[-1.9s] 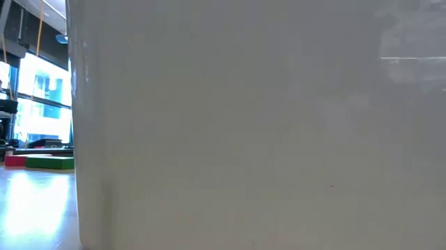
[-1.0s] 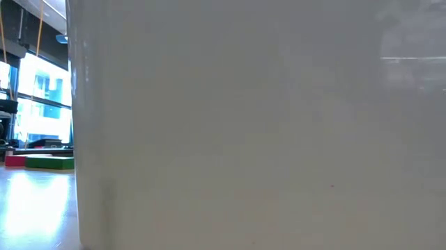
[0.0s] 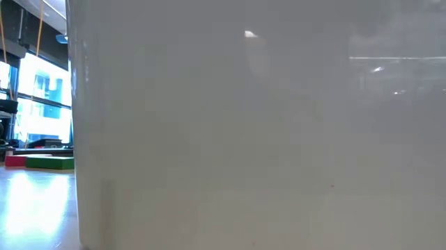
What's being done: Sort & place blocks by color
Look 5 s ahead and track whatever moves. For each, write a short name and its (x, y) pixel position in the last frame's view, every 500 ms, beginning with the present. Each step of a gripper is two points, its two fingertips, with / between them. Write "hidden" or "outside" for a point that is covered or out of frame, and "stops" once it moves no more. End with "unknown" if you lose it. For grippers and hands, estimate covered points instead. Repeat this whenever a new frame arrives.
black robot gripper: outside outside outside outside outside outside (64, 33)/(76, 41) (31, 33)/(43, 48) (2, 31)/(16, 44) outside outside

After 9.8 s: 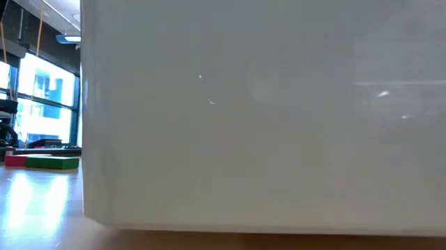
white plastic bin: (266, 113) (261, 124) stops

